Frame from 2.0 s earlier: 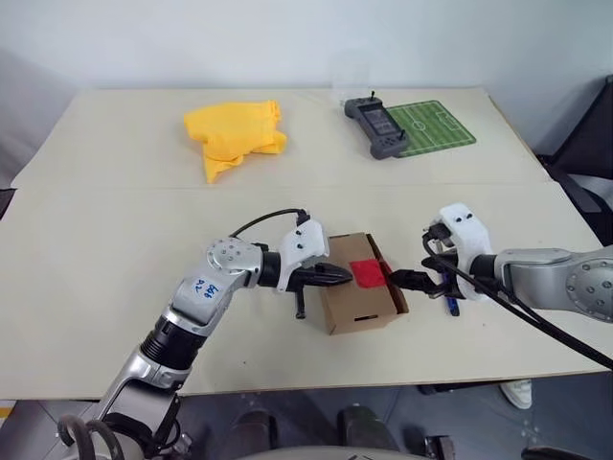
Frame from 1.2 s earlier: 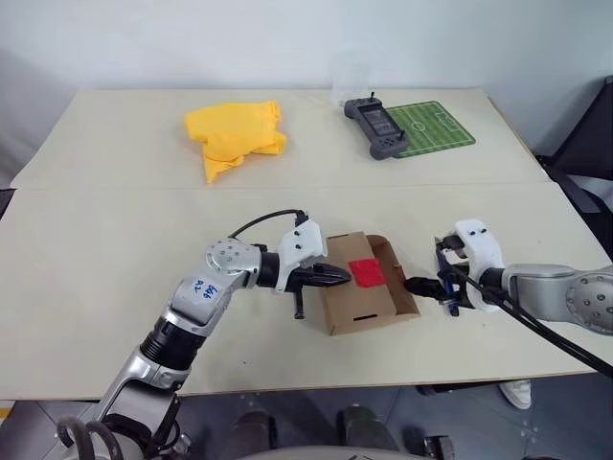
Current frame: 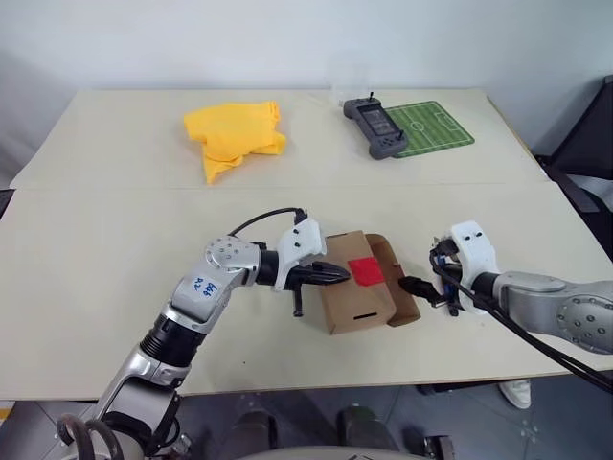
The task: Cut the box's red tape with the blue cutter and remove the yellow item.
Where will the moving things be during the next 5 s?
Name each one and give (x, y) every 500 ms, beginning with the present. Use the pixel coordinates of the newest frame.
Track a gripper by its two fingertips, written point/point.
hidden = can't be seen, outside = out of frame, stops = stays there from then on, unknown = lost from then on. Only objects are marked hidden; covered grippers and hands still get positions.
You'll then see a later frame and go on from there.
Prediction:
cardboard box with red tape: (365, 282) (365, 281) (365, 281) (365, 281) (365, 281) (365, 279) (365, 278) (365, 267) (364, 248) (360, 244) (355, 244)
left gripper: (351, 275)/(350, 278) (351, 275)/(351, 278) (349, 272)/(348, 275) (321, 269)/(320, 272) (340, 269)/(339, 272) (340, 272)/(339, 275) (341, 275)/(340, 278) (343, 269)/(343, 272) (340, 261)/(339, 264) (330, 263)/(329, 266) (316, 272)/(315, 275)
right gripper: (398, 280)/(398, 283) (404, 286)/(404, 288) (380, 268)/(381, 271) (394, 287)/(394, 289) (391, 292)/(391, 295) (391, 296)/(391, 299) (388, 290)/(388, 293) (388, 270)/(388, 273) (389, 240)/(390, 243) (384, 236)/(385, 238) (380, 234)/(381, 237)

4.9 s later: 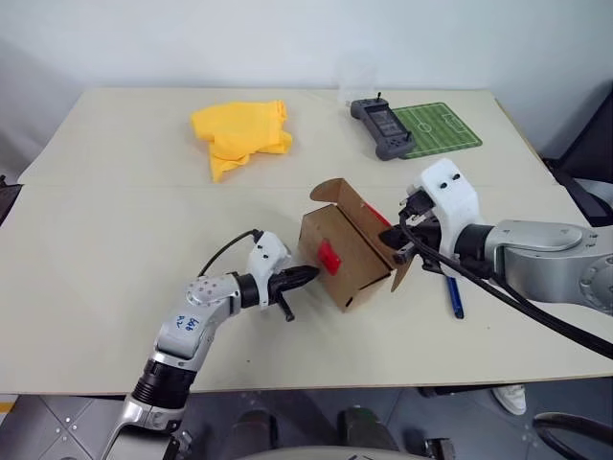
cardboard box with red tape: (356, 244) (351, 244) (351, 244) (354, 246) (352, 248) (351, 267) (352, 268) (355, 259) (364, 255) (370, 255) (375, 256)
yellow plush toy: hidden hidden hidden hidden (324, 271) (321, 284) (321, 285) (318, 284) (322, 284) (327, 285) (331, 285)
left gripper: (320, 269)/(319, 272) (300, 283)/(299, 286) (348, 243)/(348, 246) (340, 247)/(339, 250) (319, 257)/(319, 260) (294, 282)/(294, 285) (286, 276)/(291, 286) (215, 267)/(230, 295) (194, 256)/(211, 297) (294, 235)/(306, 277) (324, 253)/(340, 291)
right gripper: (378, 235)/(379, 238) (386, 231)/(387, 235) (387, 231)/(388, 235) (394, 229)/(395, 232) (399, 229)/(400, 233) (402, 250)/(403, 254) (408, 241)/(396, 256) (421, 219)/(407, 259) (440, 207)/(427, 269) (463, 223)/(444, 284) (448, 251)/(427, 305)

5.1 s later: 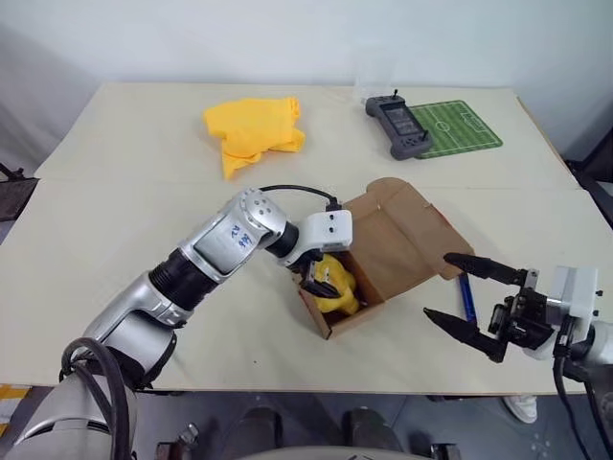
cardboard box with red tape: (375, 256) (381, 238) (358, 260) (377, 259) (377, 259) (376, 260) (369, 264) (395, 254) (395, 254) (383, 254) (378, 252)
yellow plush toy: (331, 285) (339, 268) (337, 269) hidden hidden (356, 268) (343, 278) (382, 258) (382, 258) (361, 259) (345, 267)
left gripper: (324, 259)/(341, 296) (348, 259)/(350, 264) (314, 178)/(314, 182) (326, 180)/(327, 194) (372, 239)/(373, 255) (341, 271)/(340, 275) (286, 301)/(285, 305) (285, 252)/(288, 270) (369, 229)/(372, 253) (351, 248)/(351, 255) (294, 291)/(293, 294)
right gripper: (443, 257)/(422, 310) (442, 258)/(421, 308) (439, 238)/(418, 289) (423, 237)/(409, 289) (455, 225)/(431, 273) (458, 229)/(433, 277) (425, 249)/(417, 307) (423, 252)/(416, 309) (446, 226)/(424, 263) (388, 249)/(384, 258) (342, 289)/(342, 293)

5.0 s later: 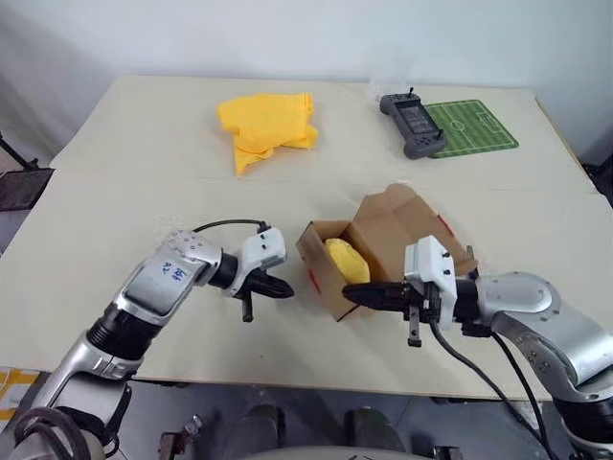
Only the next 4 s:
cardboard box with red tape: (378, 252) (366, 255) (368, 250) (377, 250) (377, 250) (384, 241) (385, 236) (369, 224) (375, 224)
yellow plush toy: (345, 267) (330, 277) (332, 280) (335, 280) (335, 280) (343, 265) (378, 188) (209, 227) (174, 268)
left gripper: (294, 291)/(293, 294) (292, 267)/(291, 272) (336, 253)/(335, 258) (305, 253)/(306, 280) (332, 261)/(337, 301) (341, 255)/(346, 269) (376, 179)/(381, 189) (206, 220)/(213, 228) (162, 241)/(196, 264)
right gripper: (342, 289)/(342, 293) (338, 289)/(339, 293) (356, 276)/(356, 287) (464, 239)/(454, 299) (461, 249)/(446, 312) (447, 264)/(429, 325) (454, 242)/(430, 297) (394, 236)/(378, 292) (372, 247)/(362, 306)

